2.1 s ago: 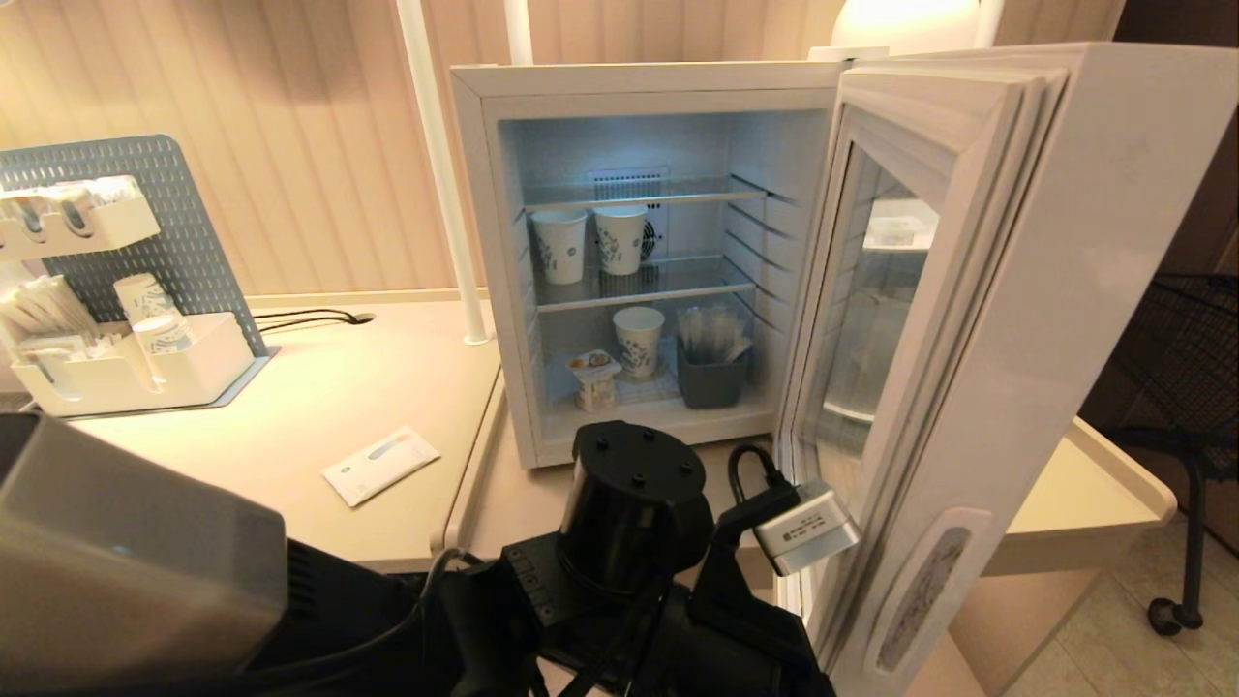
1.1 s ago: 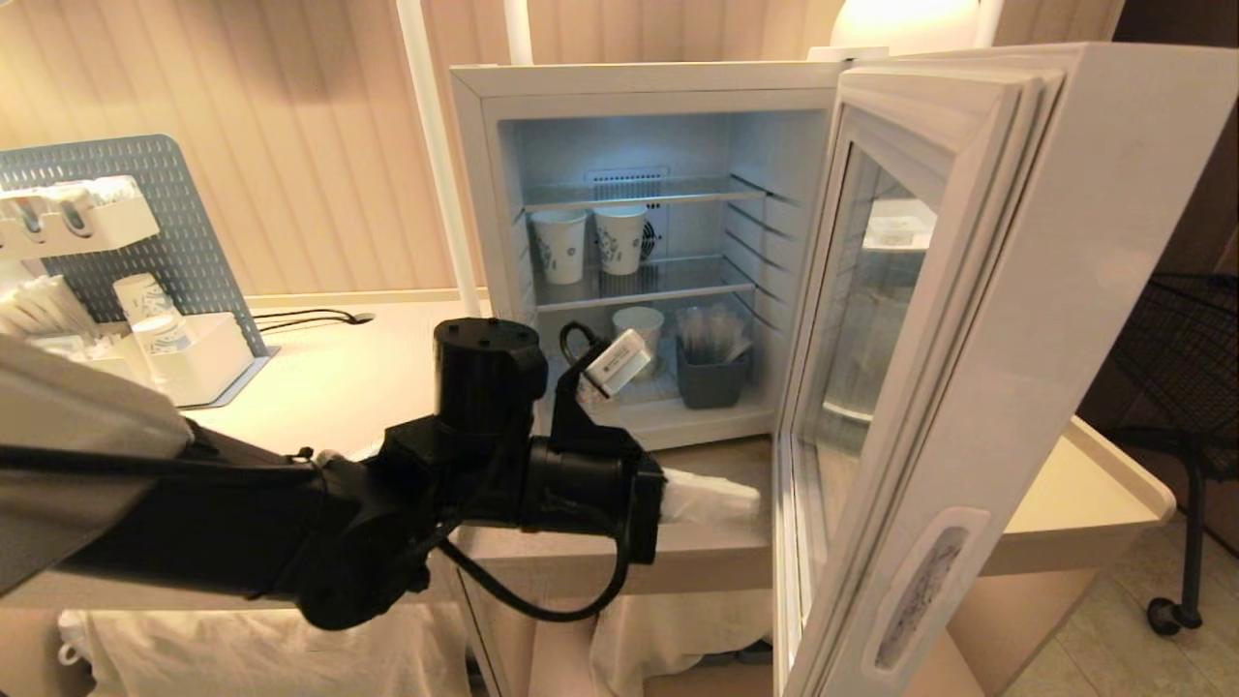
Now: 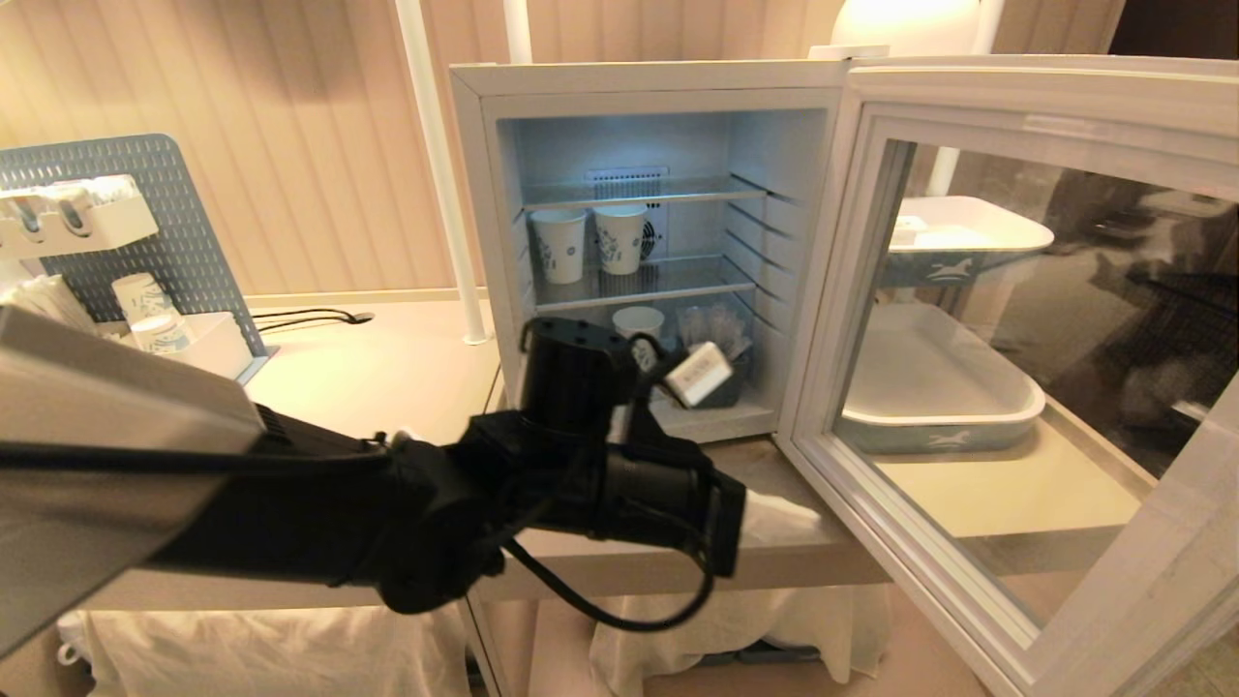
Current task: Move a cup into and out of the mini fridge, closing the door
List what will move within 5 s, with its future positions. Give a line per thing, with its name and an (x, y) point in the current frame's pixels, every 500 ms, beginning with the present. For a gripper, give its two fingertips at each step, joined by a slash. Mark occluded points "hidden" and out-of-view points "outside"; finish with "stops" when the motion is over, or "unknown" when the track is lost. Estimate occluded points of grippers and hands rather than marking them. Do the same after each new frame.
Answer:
small yogurt cup: hidden (594, 379) (594, 379) (594, 379) (594, 379) (596, 374) (612, 366) (675, 365) (716, 363) (735, 377) (745, 401)
white-framed glass fridge door: (1022, 345) (1025, 345) (1026, 345) (1026, 345) (1026, 345) (1020, 339) (1023, 333) (1099, 330) (1146, 326) (1175, 339) (1203, 361)
white mini fridge: (645, 257) (645, 257) (645, 257) (645, 257) (645, 257) (646, 253) (665, 249) (738, 248) (780, 247) (805, 255) (827, 269)
robot's left gripper: (816, 520)/(819, 522) (493, 269)/(496, 268) outside outside outside outside stops

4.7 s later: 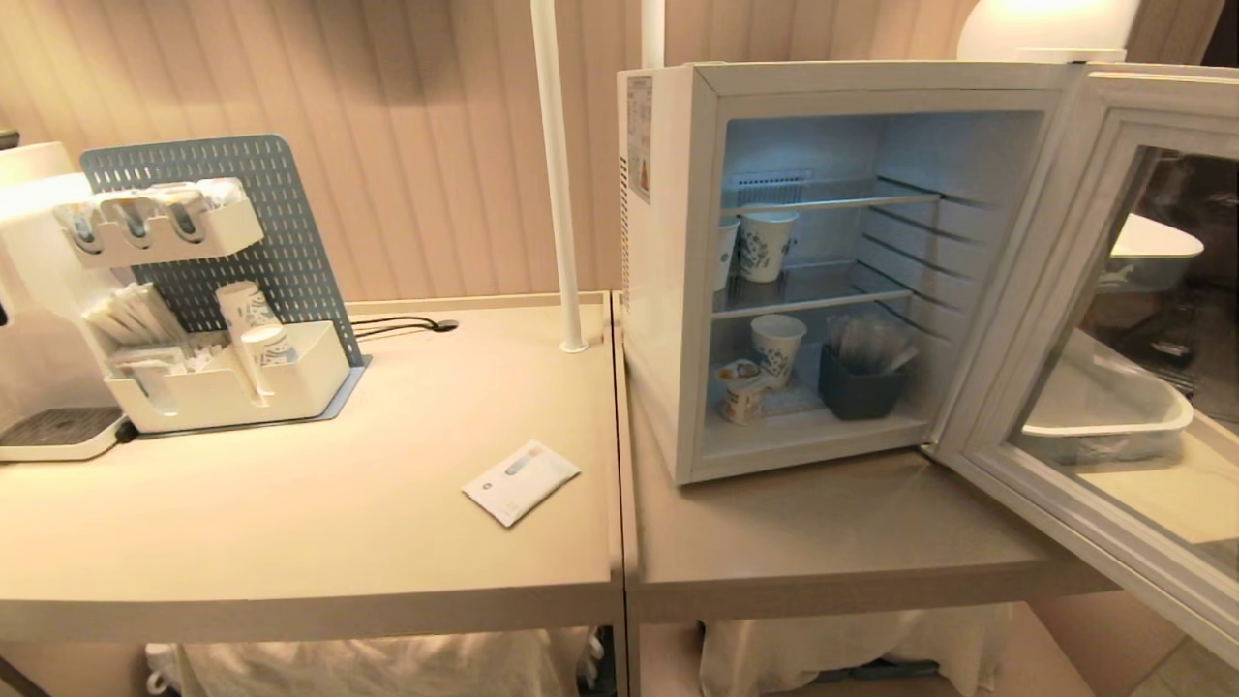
small yogurt cup: (741, 391) (749, 409) (749, 410) (749, 410) (749, 410) (750, 410) (751, 408) (753, 407) (762, 406) (778, 405) (840, 403)
white-framed glass fridge door: (1193, 354) (1212, 367) stops
robot's right gripper: outside (901, 472)/(902, 470) outside (1030, 527)/(1062, 517) (829, 482)/(877, 460) (762, 449)/(828, 434) (740, 427)/(808, 421) (729, 418)/(797, 411) (734, 419)/(783, 415) (757, 420)/(778, 419) (784, 419)/(807, 416)

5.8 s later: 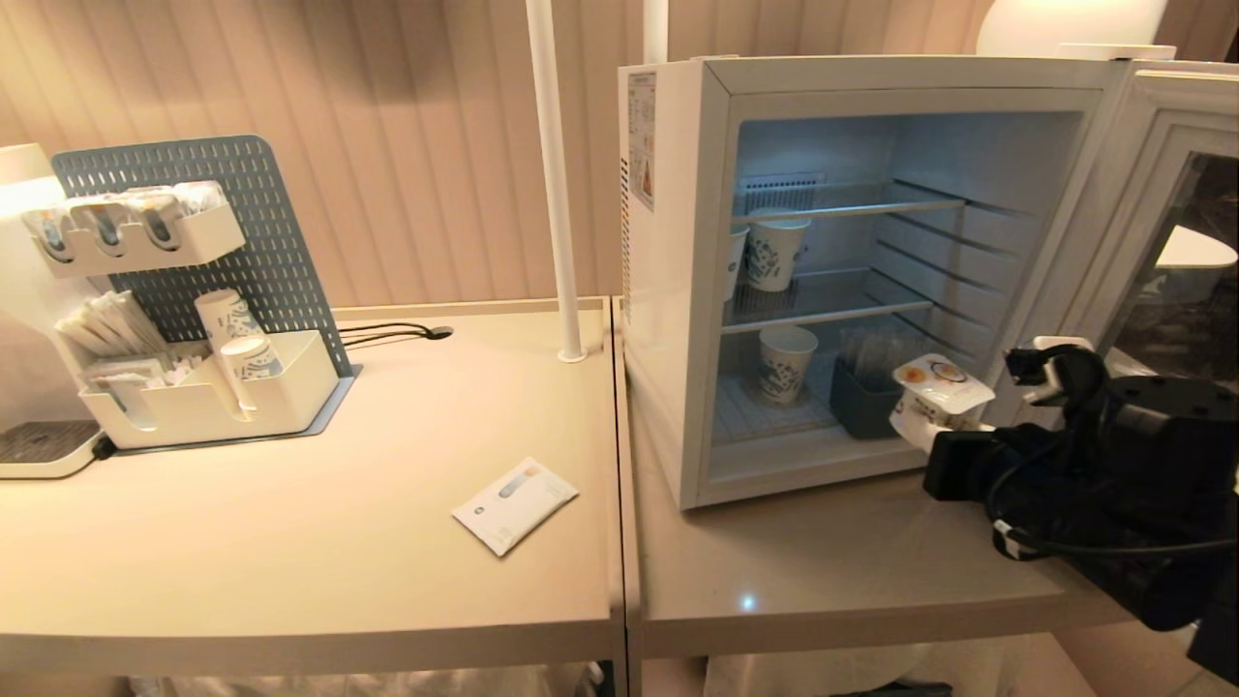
small yogurt cup: (939, 401) (1053, 396) (1133, 323) (1134, 210) (1133, 194) (1132, 191) (1131, 189) (1150, 154) (1182, 97) hidden hidden
white-framed glass fridge door: (1214, 368) (1214, 368) (1214, 368) (1216, 373) (1225, 391) (1228, 401) (1230, 410) (1233, 422) (1235, 434) stops
white mini fridge: (834, 275) (834, 275) (834, 275) (839, 281) (852, 288) (859, 296) (866, 303) (875, 310) (886, 317) stops
robot's right gripper: (906, 422)/(937, 422) (1027, 451)/(1073, 452) (1071, 355)/(1124, 355) (1066, 251)/(1119, 247) (1066, 236)/(1120, 233) (1058, 232)/(1109, 229) (1055, 238)/(1106, 235) (1053, 230)/(1104, 227) (1103, 149)/(1158, 149) outside outside

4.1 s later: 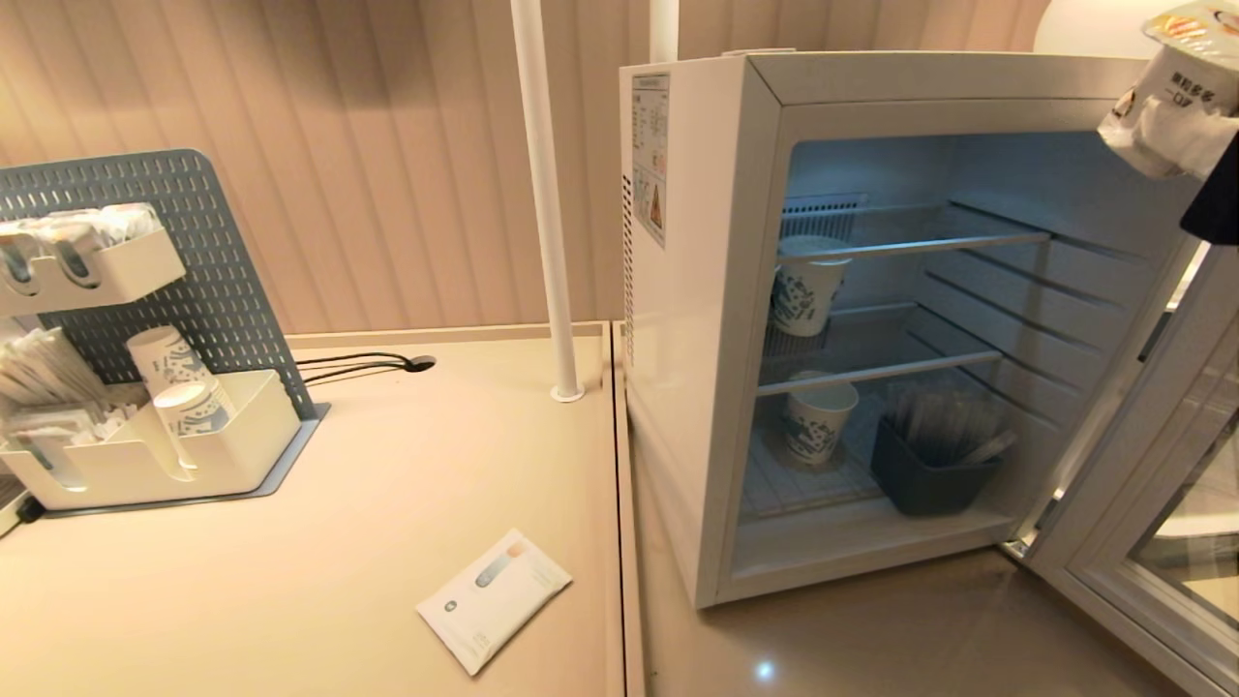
small yogurt cup: (1191, 81) hidden hidden (971, 5) (966, 7) stops
robot's right gripper: (1124, 126)/(1179, 128) outside outside (914, 43)/(956, 42) (908, 63)/(947, 63) (898, 67)/(955, 67) (871, 74)/(971, 75) (890, 63)/(1010, 64) (918, 37)/(1051, 40) outside/(1105, 7) outside/(1193, 7)

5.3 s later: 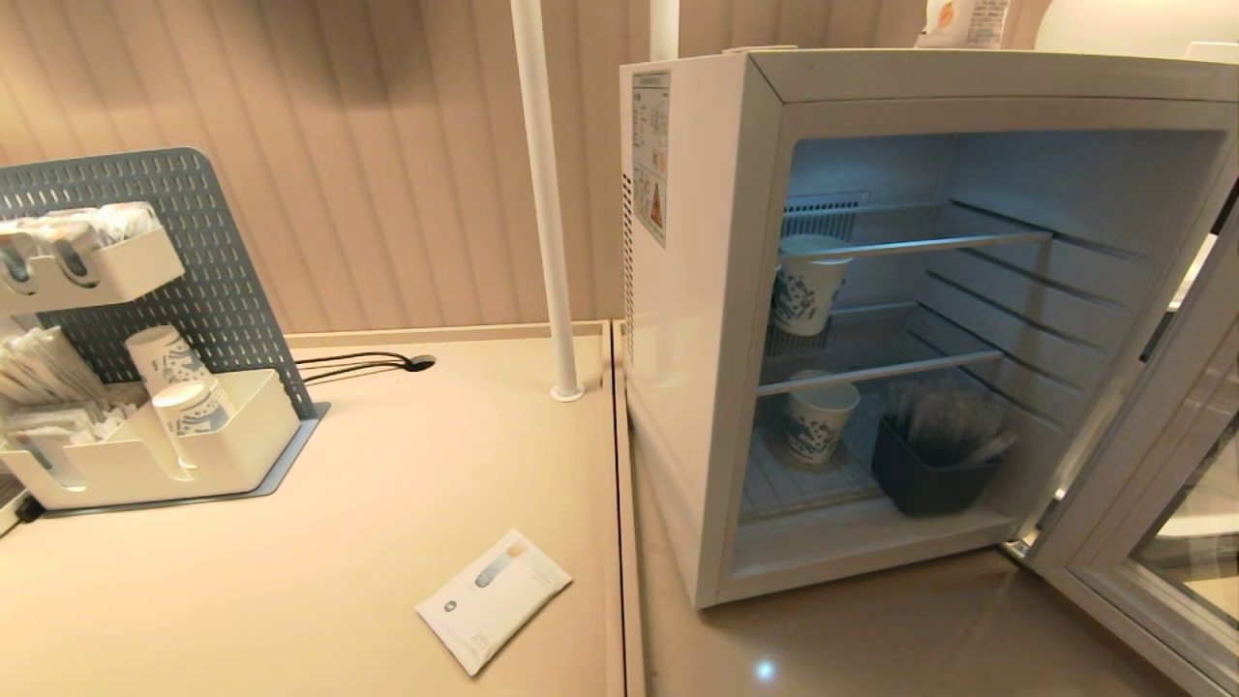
small yogurt cup: (962, 12) (962, 12) (997, 10) (986, 11) (943, 14) stops
white-framed glass fridge door: (1235, 438) (1235, 438) (1236, 463) (1236, 461) (1235, 438) stops
robot's right gripper: outside outside outside outside outside outside (1233, 44)/(1237, 44) (1197, 121)/(1200, 119) outside outside outside

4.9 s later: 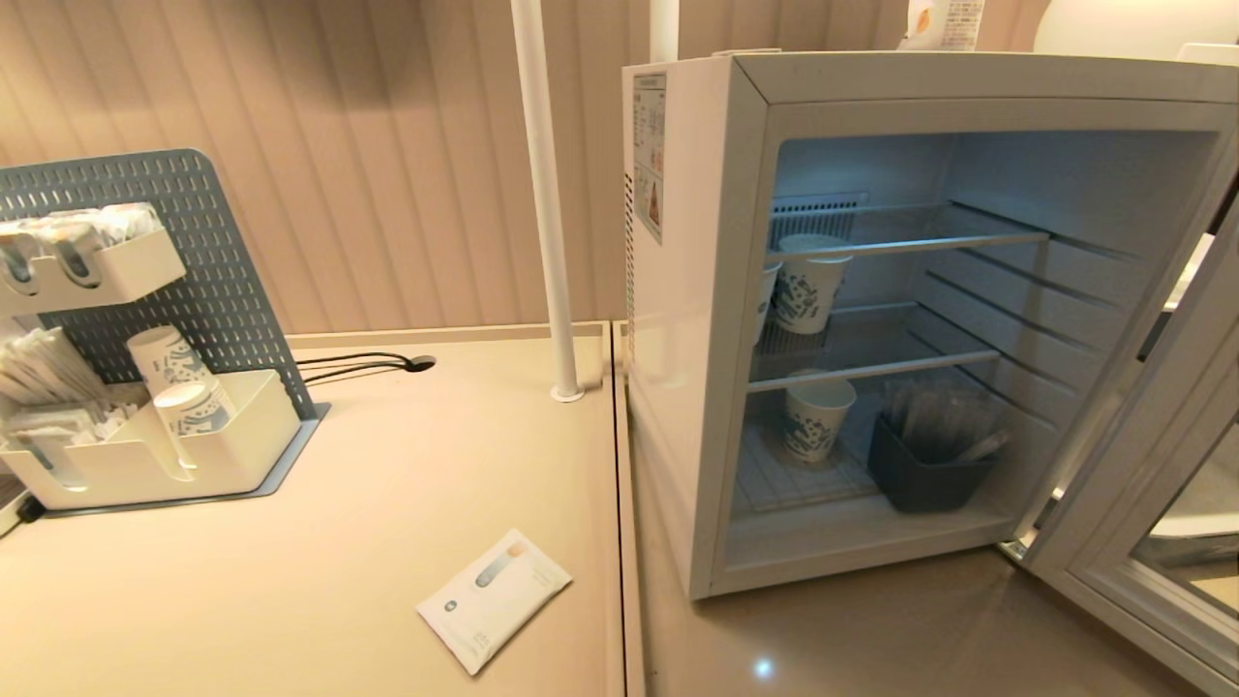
small yogurt cup: (943, 14) (943, 14) (943, 14) (943, 14) (943, 14) (930, 15) (903, 17) (890, 19) (887, 19) (859, 23) (834, 27)
white-framed glass fridge door: (1235, 438) (1235, 438) (1235, 438) (1235, 438) (1235, 438) (1233, 427) (1229, 403) (1224, 389) (1222, 383) (1200, 356) (1175, 335)
white mini fridge: (885, 318) (885, 318) (885, 318) (885, 318) (885, 318) (876, 310) (859, 295) (850, 286) (848, 283) (824, 266) (800, 250)

